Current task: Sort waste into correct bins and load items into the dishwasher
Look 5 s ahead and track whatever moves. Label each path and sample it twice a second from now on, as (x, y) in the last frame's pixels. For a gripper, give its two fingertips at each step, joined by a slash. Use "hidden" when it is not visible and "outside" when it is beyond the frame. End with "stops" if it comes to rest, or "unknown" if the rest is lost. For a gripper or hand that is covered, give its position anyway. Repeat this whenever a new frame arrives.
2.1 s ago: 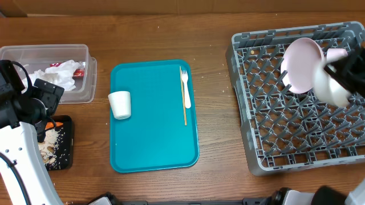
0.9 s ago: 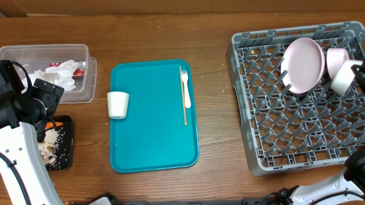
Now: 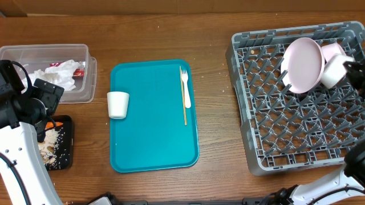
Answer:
white bowl: (337, 71) (340, 90) (347, 90) stops
wooden chopstick: (183, 96) (183, 96) (183, 96) (183, 96) (183, 96) (183, 96) (178, 97) (174, 98) (188, 93) (242, 71) (246, 76)
robot's right gripper: (337, 67)/(337, 69) (362, 76)/(364, 94) (311, 39)/(325, 54) (169, 81)/(192, 77) (164, 93)/(186, 89) (161, 95)/(183, 91) (163, 97)/(181, 93) (173, 96)/(176, 95) (173, 86)/(173, 86) (246, 55)/(247, 55) (250, 69)/(254, 69)

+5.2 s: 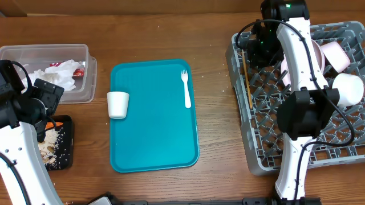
white plastic fork: (186, 89) (186, 89) (186, 89) (186, 89) (185, 89) (181, 91) (165, 98) (141, 111) (132, 117) stops
robot's right gripper: (248, 69)/(255, 69) (211, 62)/(235, 60) (166, 90)/(191, 85) (167, 94)/(191, 91) (164, 94)/(188, 91) (166, 98)/(180, 95) (174, 95)/(176, 95) (169, 100)/(174, 99) (149, 106)/(159, 107) (125, 103)/(148, 113) (132, 99)/(150, 110)

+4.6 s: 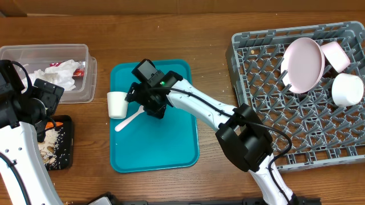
white plastic fork: (132, 117) (131, 116) (131, 116) (131, 116) (133, 113) (134, 105) (134, 100) hidden hidden hidden (145, 99)
white cup: (118, 105) (117, 106) (117, 106) (119, 106) (118, 106) (118, 106) (118, 105) (105, 108) (92, 111) (88, 115) (89, 119)
robot's right gripper: (128, 102)/(149, 112) (130, 98)/(147, 109) (131, 104)/(141, 111) (142, 101)/(147, 105) (134, 107)/(139, 111) (144, 104)/(145, 105) (141, 86)/(153, 92) (141, 100)/(141, 100) (120, 112)/(120, 112) (122, 106)/(123, 106) (133, 108)/(133, 108)

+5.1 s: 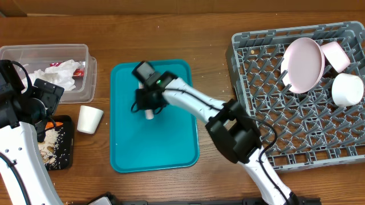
white plastic fork: (145, 99) (172, 88) (183, 83) stops
white cup: (90, 120) (87, 119) (85, 118) (85, 118) (85, 118) (85, 118) (85, 118) (85, 121) (86, 125) hidden (86, 110)
robot's left gripper: (43, 127)/(56, 94) (43, 127)/(56, 94) (43, 127)/(56, 94) (63, 130)/(74, 97) (77, 136)/(86, 107) (82, 121)/(94, 98) (79, 123)/(91, 103) (79, 122)/(89, 104) (82, 130)/(91, 116) (89, 131)/(89, 131) (80, 128)/(89, 115)
robot's right gripper: (143, 105)/(143, 105) (174, 93)/(177, 93) (197, 54)/(225, 59) (228, 46)/(256, 55) stops

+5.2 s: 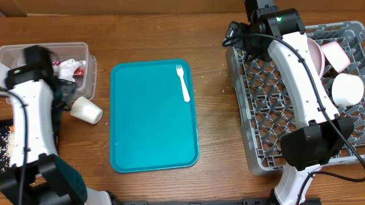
white cup: (86, 110) (86, 110) (86, 110) (86, 111) (87, 113) (88, 115) (88, 119) (86, 97) (103, 73) (132, 53) (145, 55)
robot's left gripper: (57, 125)/(69, 97) (61, 102)/(75, 87) (53, 108)/(74, 95) (71, 113)/(91, 106) (86, 115)/(105, 109) (86, 117)/(104, 110) (97, 117)/(98, 117) (96, 95)/(96, 95) (112, 68)/(112, 68) (133, 48)/(133, 47) (149, 47)/(149, 46)
robot's right gripper: (228, 45)/(256, 54) (228, 45)/(256, 55) (228, 45)/(256, 54) (228, 45)/(256, 55) (228, 45)/(256, 55) (228, 45)/(256, 55) (228, 45)/(256, 54) (228, 45)/(256, 55) (225, 39)/(251, 50) (195, 28)/(200, 44) (169, 45)/(173, 60)

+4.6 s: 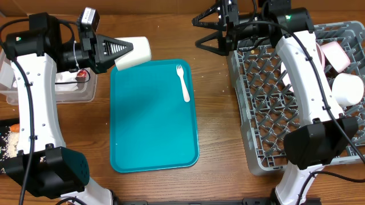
white cup: (132, 53) (148, 55) (149, 56) (148, 49) (147, 46) (147, 45) (146, 43) (163, 36) (229, 39) (273, 59) (281, 74)
robot's left gripper: (133, 46)/(133, 46) (149, 46)/(149, 46) (150, 46)/(150, 46) (148, 36)/(148, 36) (148, 36)/(148, 36) (148, 36)/(148, 36) (148, 40)/(147, 32) (145, 48)/(149, 28) (124, 68)/(142, 48) (119, 84)/(142, 69) (123, 86)/(147, 72)
robot's right gripper: (195, 29)/(196, 46) (169, 44)/(174, 59) (161, 43)/(167, 58) (154, 43)/(160, 59) (154, 40)/(159, 55) (155, 40)/(159, 54) (155, 38)/(159, 51) (164, 35)/(171, 46) (222, 34)/(231, 45) (284, 56)/(303, 67) (255, 57)/(278, 66)

